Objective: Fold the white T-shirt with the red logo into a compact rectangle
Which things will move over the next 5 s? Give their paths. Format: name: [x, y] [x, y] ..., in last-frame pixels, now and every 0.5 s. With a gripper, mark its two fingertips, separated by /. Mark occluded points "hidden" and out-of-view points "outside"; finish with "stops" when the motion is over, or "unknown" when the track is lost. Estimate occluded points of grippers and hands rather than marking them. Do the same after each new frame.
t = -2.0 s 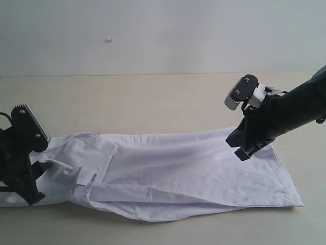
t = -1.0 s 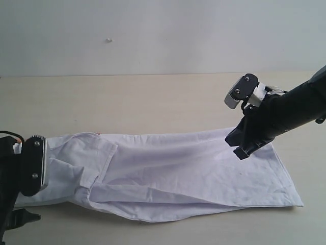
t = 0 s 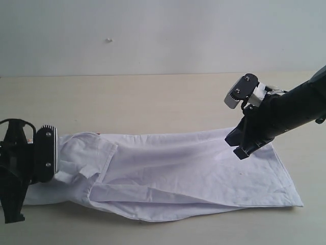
robot's left gripper: [48, 174]/[48, 176] [59, 137]/[59, 139] [49, 107]/[60, 130] [0, 105]/[12, 113] outside outside outside/[8, 169] outside outside outside [2, 178]/[20, 156]

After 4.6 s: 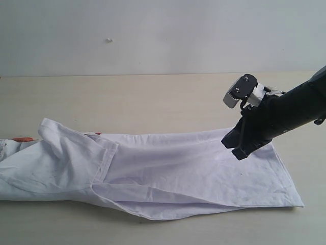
white T-shirt with red logo: [150, 172] [150, 173] [149, 172] [142, 166] [139, 160] [162, 165] [186, 174] [192, 174] stops
robot's left gripper: outside [11, 180]/[30, 159] [20, 192]/[23, 190] outside [47, 113]/[50, 108] [129, 126]/[132, 123] [191, 144]/[204, 134] [170, 148]/[183, 140] [145, 178]/[156, 180] [145, 178]/[156, 180] [134, 151]/[145, 152]
robot's right gripper: [222, 144]/[223, 144] [223, 144]/[223, 143] [223, 143]/[223, 143] [223, 143]/[223, 143] [222, 142]/[222, 142] [223, 140]/[223, 140] [224, 140]/[224, 140] [234, 112]/[234, 112] [211, 148]/[211, 148] [249, 164]/[250, 164] [252, 136]/[252, 136]

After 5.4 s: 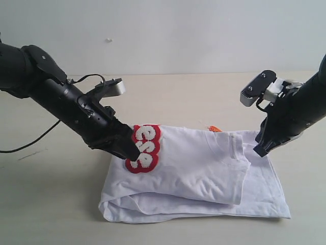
white T-shirt with red logo: [193, 175] [193, 175] [193, 175] [190, 174] [187, 173] [210, 176] [229, 181] [242, 188] [251, 194] [251, 194] [236, 191]
robot's left gripper: [128, 156]/[139, 158] [124, 152]/[135, 155] [113, 142]/[129, 146] [119, 155]/[136, 159] [119, 157]/[135, 161] [120, 167]/[136, 172] [140, 154]/[157, 156] [166, 174]/[183, 184] [172, 181]/[189, 189] [173, 183]/[190, 191] [152, 139]/[168, 147]
robot's right gripper: [258, 141]/[258, 141] [248, 155]/[248, 155] [223, 175]/[247, 180] [207, 183]/[222, 189] [206, 140]/[207, 140] [238, 132]/[239, 132] [262, 157]/[263, 156] [282, 171]/[283, 171] [314, 213]/[316, 213] [323, 206]/outside [314, 180]/[316, 180]

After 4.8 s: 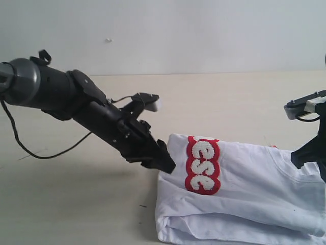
white T-shirt with red logo: [247, 193] [221, 187] [196, 182] [171, 177] [172, 167] [171, 159] [162, 155] stops
robot's left gripper: [159, 162]/[175, 170] [138, 146]/[143, 149] [132, 138]/[132, 138] [132, 144]/[132, 144] [145, 184]/[145, 184] [136, 162]/[137, 162] [131, 135]/[131, 135] [34, 42]/[35, 42] outside outside outside
robot's right gripper: [324, 183]/outside [295, 187]/[295, 187] [253, 192]/[253, 192] [194, 159]/[194, 159] [219, 130]/[219, 130] [229, 124]/[229, 124] [231, 120]/[231, 120] [268, 60]/[268, 60] [323, 56]/[324, 56] outside outside

